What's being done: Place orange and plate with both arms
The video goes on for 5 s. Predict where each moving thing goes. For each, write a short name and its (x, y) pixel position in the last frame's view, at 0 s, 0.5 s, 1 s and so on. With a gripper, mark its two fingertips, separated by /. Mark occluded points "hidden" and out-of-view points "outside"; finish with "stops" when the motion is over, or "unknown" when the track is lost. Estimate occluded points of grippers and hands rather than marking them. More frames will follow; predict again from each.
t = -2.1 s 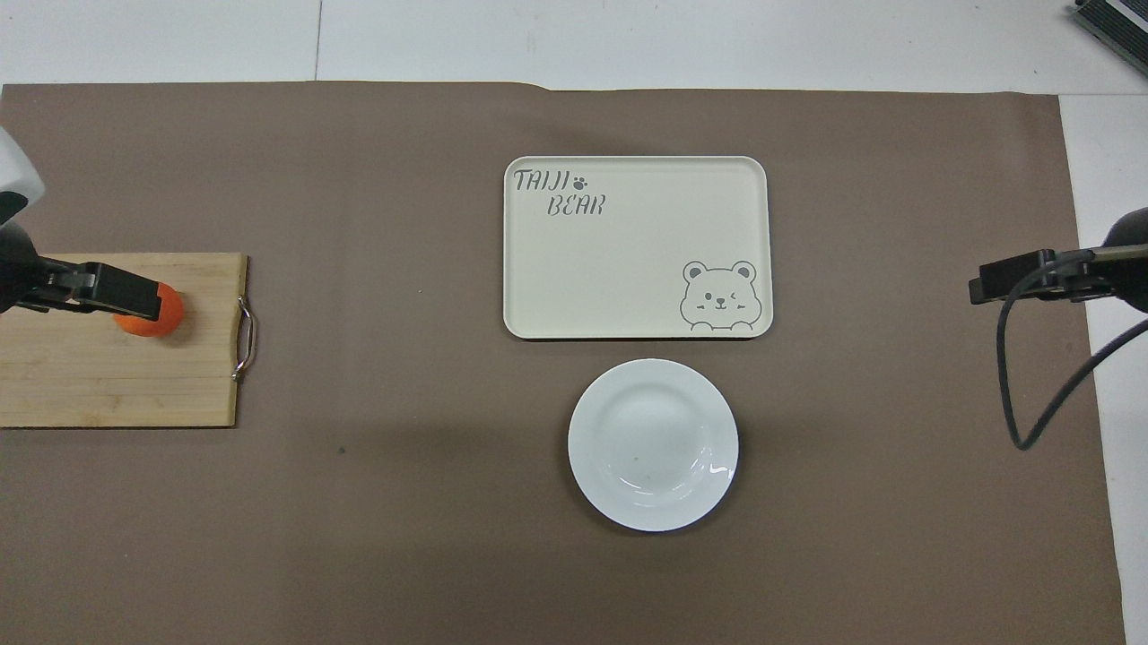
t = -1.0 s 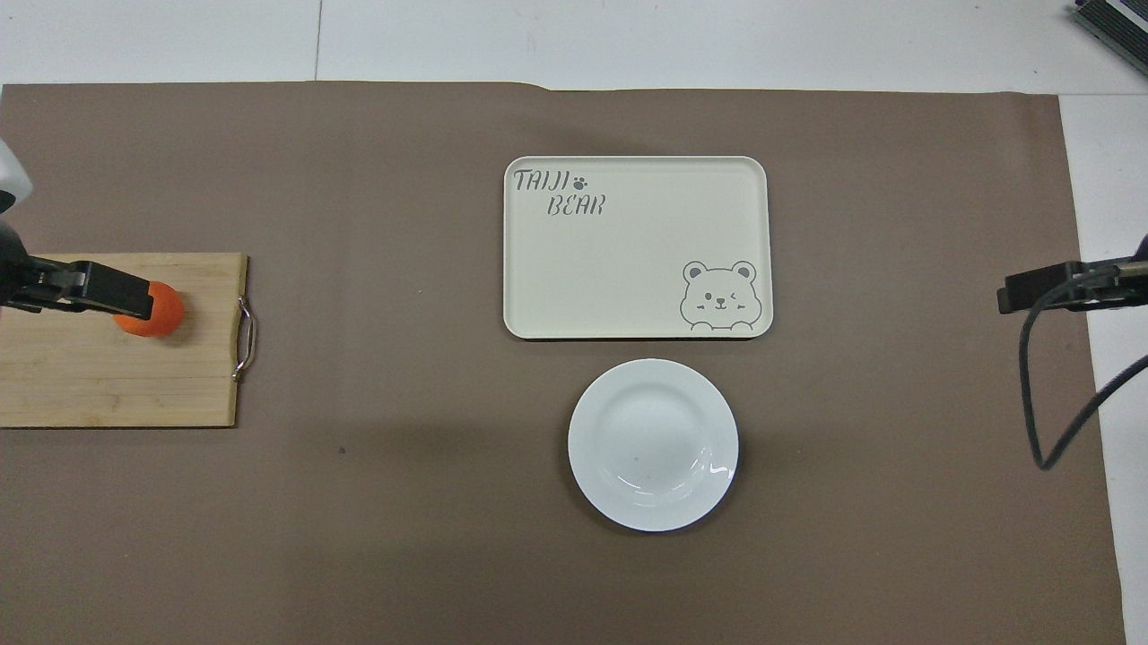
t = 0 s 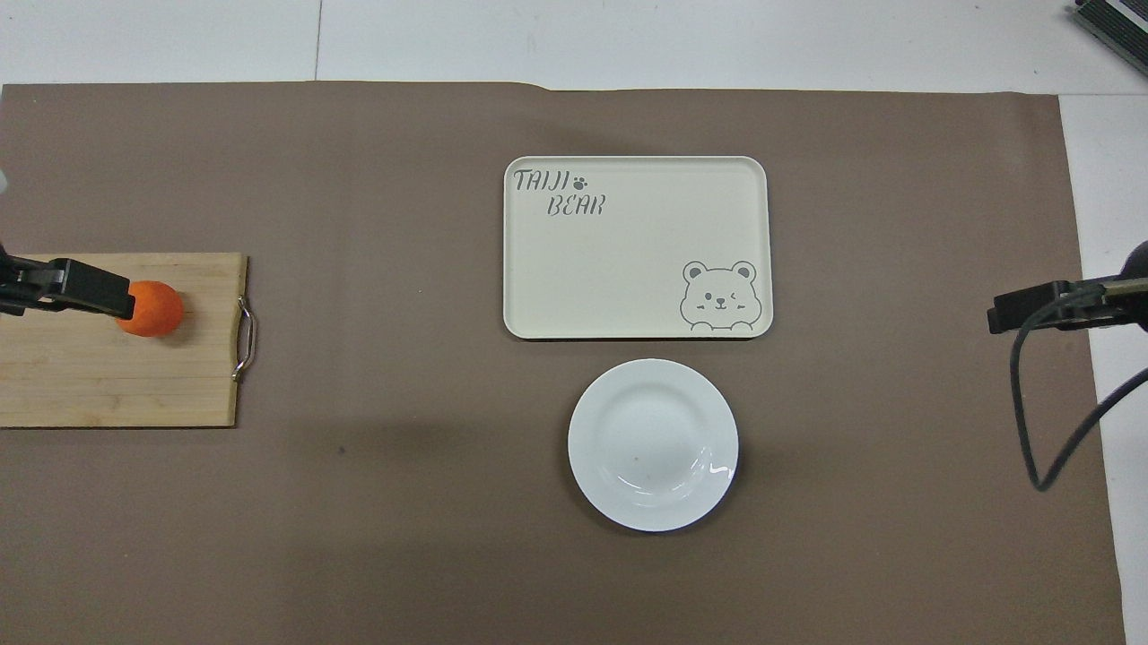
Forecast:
orange: (147, 308) (147, 308) (147, 308) (147, 308) (147, 308) (147, 308) (143, 306) (121, 285) (77, 261) (22, 280) (69, 276)
robot's left gripper: (121, 305)/(18, 302) (106, 287)/(9, 283) (61, 268)/outside (105, 264)/(27, 257) (141, 282)/(71, 278) (163, 302)/(98, 300) (174, 311)/(123, 311) (155, 287)/(101, 288) (116, 267)/(52, 268) (52, 292)/outside (119, 286)/(42, 283)
robot's right gripper: (1099, 315)/(998, 320) (1071, 329)/(976, 333) (1039, 353)/(950, 357) (1032, 352)/(944, 356) (1055, 344)/(962, 349) stops

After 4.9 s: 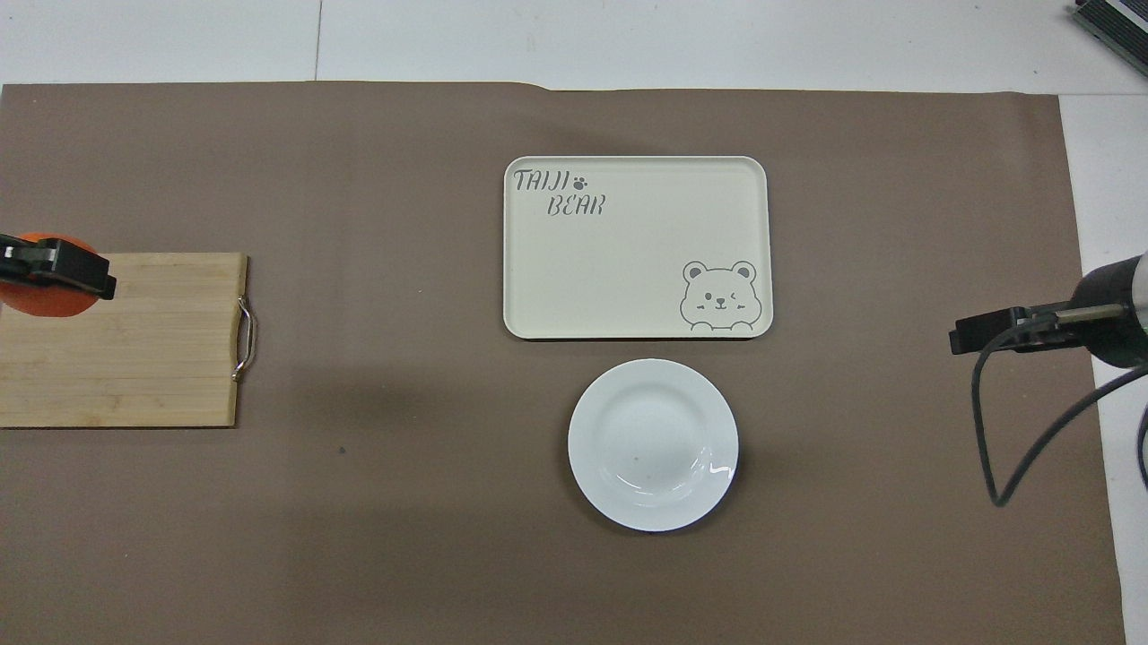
orange: (48, 274) (222, 286) (332, 308) hidden hidden hidden (642, 435) stops
robot's left gripper: (103, 286)/(26, 283) (272, 296)/(199, 293) (438, 337)/(372, 332) (579, 378)/(521, 373) (657, 414)/(604, 411) (668, 437)/(613, 434) (657, 413)/(589, 413) (554, 331)/(483, 339) (415, 290)/(338, 288) (267, 281)/(185, 273) (174, 291)/(81, 279)
robot's right gripper: (1051, 336)/(959, 342) (1051, 336)/(959, 342) (1048, 338)/(956, 343) (1048, 338)/(956, 343) (1047, 339)/(955, 344) (1046, 340)/(955, 345) (1006, 352)/(923, 361) (905, 365)/(844, 384) (821, 408)/(778, 426) (774, 446)/(741, 458) (761, 459)/(730, 464)

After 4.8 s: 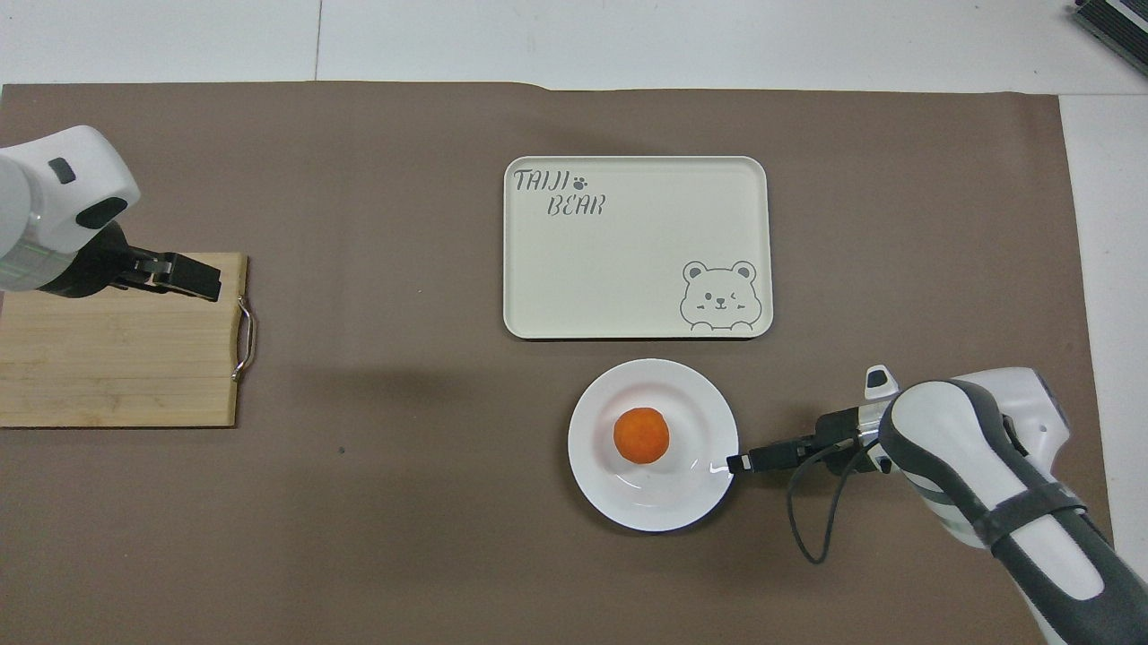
orange: (642, 435) (642, 435) (642, 435) (638, 439) (621, 463) (627, 478) (629, 406) (605, 385) (600, 363) (607, 313) (588, 263)
white plate: (653, 444) (653, 444) (653, 444) (652, 445) (647, 446) (640, 443) (639, 435) (632, 414) (637, 362) (639, 291) (623, 241)
robot's left gripper: (206, 288)/(121, 277) (151, 294)/(54, 282) (143, 291)/(45, 285) (137, 285)/(39, 284) (125, 297)/(25, 296) (124, 288)/(23, 286) stops
robot's right gripper: (762, 457)/(731, 464) (755, 464)/(724, 469) (743, 468)/(714, 473) (727, 472)/(717, 472) (722, 471)/(719, 471) (713, 471)/(712, 471) (713, 468)/(712, 468) (704, 450)/(703, 449) (716, 402)/(715, 401) (716, 328)/(715, 327) (689, 281)/(687, 280)

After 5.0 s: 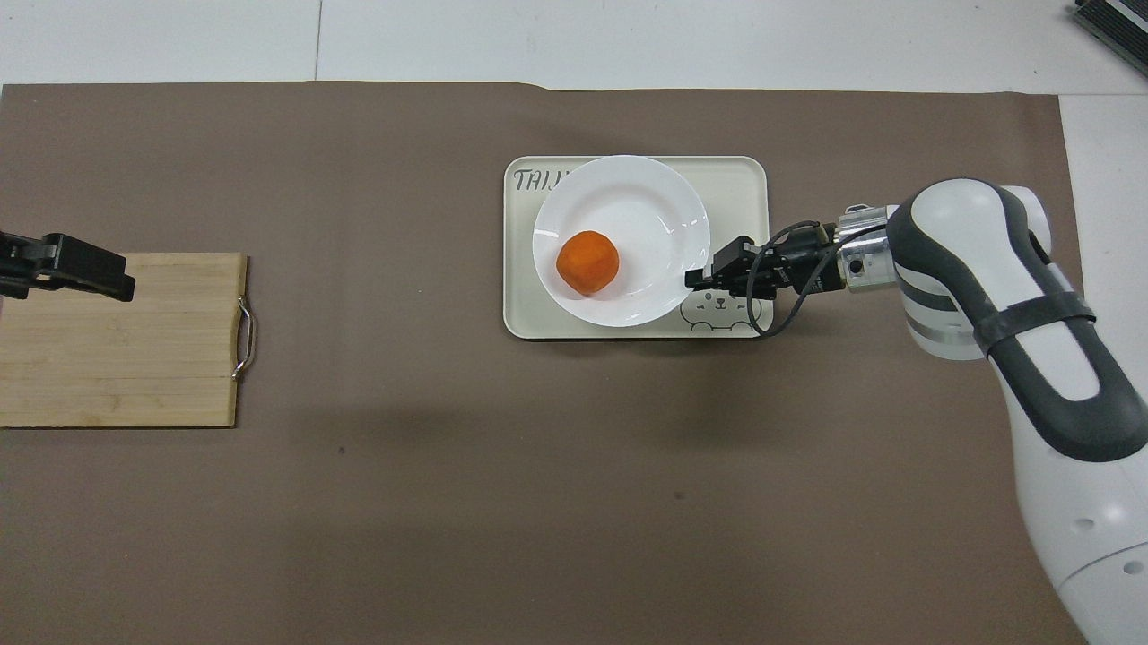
orange: (587, 262) (587, 235) (588, 223) (601, 225) (626, 210) (642, 211) stops
robot's right gripper: (688, 281)/(687, 279) (684, 271)/(682, 270) (689, 279)/(687, 278) (695, 284)/(693, 282) (730, 285)/(705, 267) (792, 269)/(746, 255) (893, 248)/(825, 248) (1007, 262)/(927, 262) (1083, 299)/(994, 296) (1137, 339)/(1038, 339) (1129, 306)/(1028, 303)

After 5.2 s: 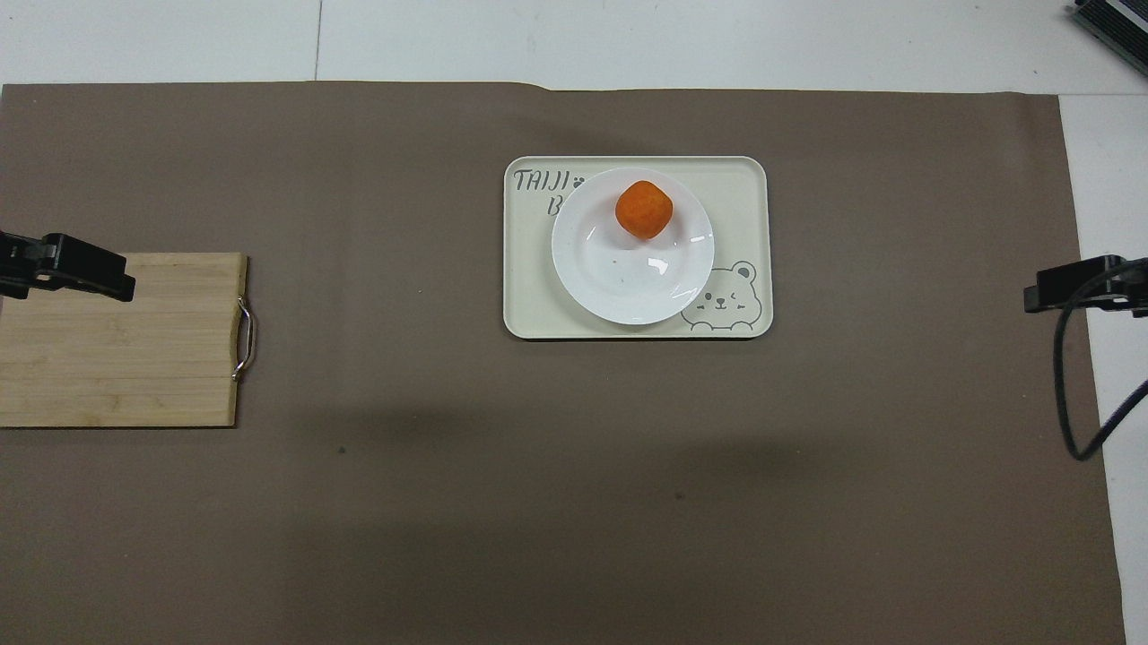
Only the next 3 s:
robot's right gripper: (1136, 305)/(1035, 300) (1141, 299)/(1036, 299) outside/(1045, 304) outside/(1044, 306) outside/(1044, 306) outside/(1053, 306) outside/(1052, 297)

